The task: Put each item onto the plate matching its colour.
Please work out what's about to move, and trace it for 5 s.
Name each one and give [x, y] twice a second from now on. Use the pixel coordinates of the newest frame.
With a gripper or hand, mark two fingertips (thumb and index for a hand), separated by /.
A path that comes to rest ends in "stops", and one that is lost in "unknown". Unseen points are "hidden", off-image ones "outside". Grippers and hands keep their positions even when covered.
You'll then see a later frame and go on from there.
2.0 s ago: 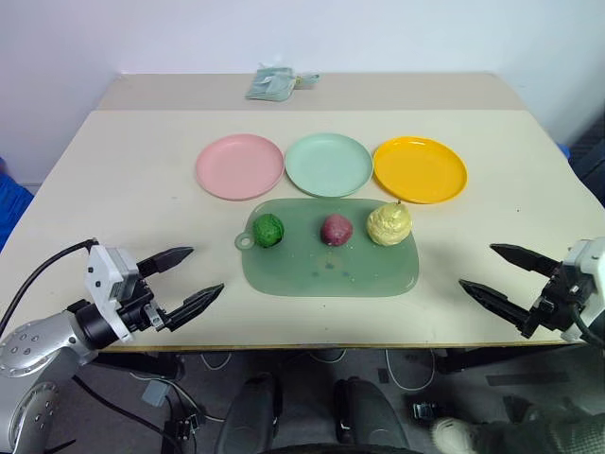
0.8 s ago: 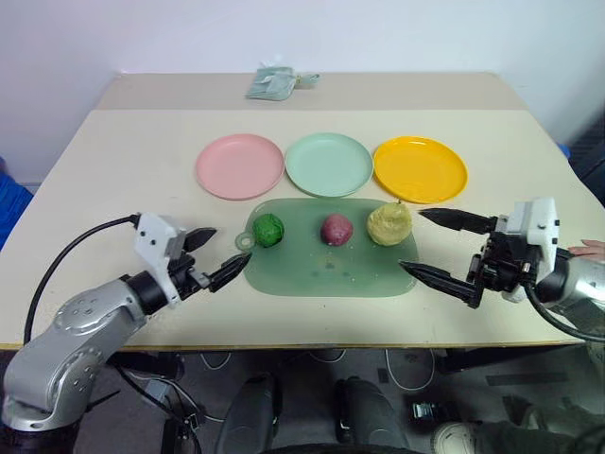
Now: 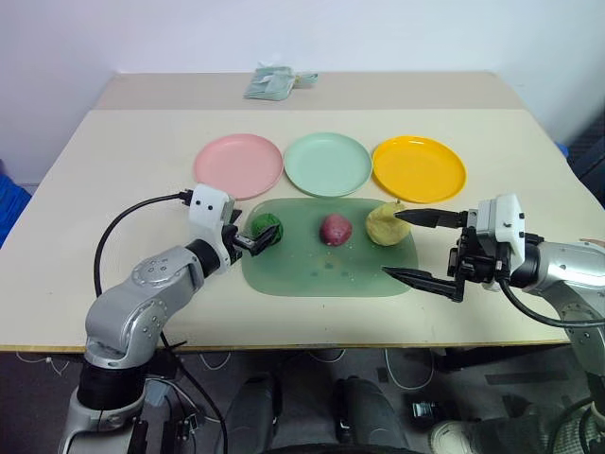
green lime: [268, 230] [268, 230] [270, 196] [284, 159] [310, 168] [306, 169] [311, 170] [315, 170] stops
reddish purple fruit: [336, 230] [336, 230] [336, 230] [338, 229] [336, 229] [336, 228] [340, 228] [344, 229] [309, 198] [252, 150] [238, 158]
left gripper: [242, 211]/[280, 225] [255, 217]/[292, 230] [258, 188]/[292, 197] [272, 154]/[302, 159] [300, 164]/[327, 172] [303, 168]/[333, 188] [319, 190]/[346, 212] [335, 212]/[358, 237] [301, 188]/[325, 201] [238, 143]/[265, 143] [224, 149]/[250, 147]
right gripper: [394, 215]/[382, 269] [396, 219]/[383, 271] [400, 213]/[383, 263] [409, 192]/[382, 240] [415, 179]/[385, 222] [422, 198]/[391, 241] [443, 221]/[409, 262] [465, 243]/[427, 283] [463, 236]/[424, 276] [450, 221]/[413, 262] [426, 200]/[391, 245]

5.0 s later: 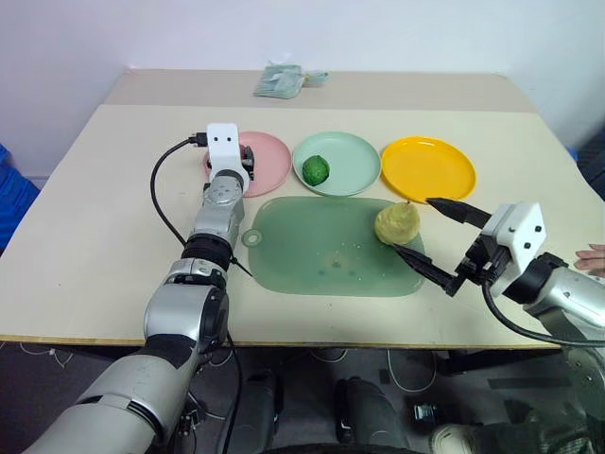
green lime: [316, 170] [316, 170] [316, 170] [317, 170] [310, 170] [300, 170] [302, 170] [302, 170] [299, 170] [302, 170] [306, 170]
reddish purple fruit: [238, 158] [239, 160] [242, 164] [242, 166] [235, 169] [226, 171] [230, 170] [228, 170] [225, 171] [227, 171] [232, 170]
yellow pear: [397, 224] [397, 224] [397, 224] [399, 224] [392, 223] [383, 221] [385, 220] [392, 201] [413, 159] [416, 158] [417, 165]
left gripper: [224, 149]/[250, 147] [225, 150]/[251, 149] [227, 153]/[253, 152] [221, 134]/[268, 130] [264, 137]/[310, 151] [280, 201]/[296, 242] [247, 247]/[254, 301] [247, 247]/[260, 300] [245, 234]/[266, 285] [238, 227]/[263, 272] [229, 218]/[257, 257]
right gripper: [426, 200]/[391, 245] [410, 183]/[377, 227] [396, 169]/[363, 216] [398, 162]/[364, 204] [413, 171]/[377, 205] [409, 183]/[375, 210] [393, 189]/[365, 215] [401, 183]/[373, 204] [421, 145]/[392, 159] [429, 153]/[400, 171] [442, 173]/[410, 200]
human hand: [589, 245]/[576, 253] [589, 245]/[576, 253] [590, 245]/[578, 253] [591, 246]/[580, 254] [583, 240]/[572, 248] [572, 232]/[559, 241] [584, 256]/[576, 266] [598, 287]/[596, 299] [598, 284]/[595, 296] outside outside

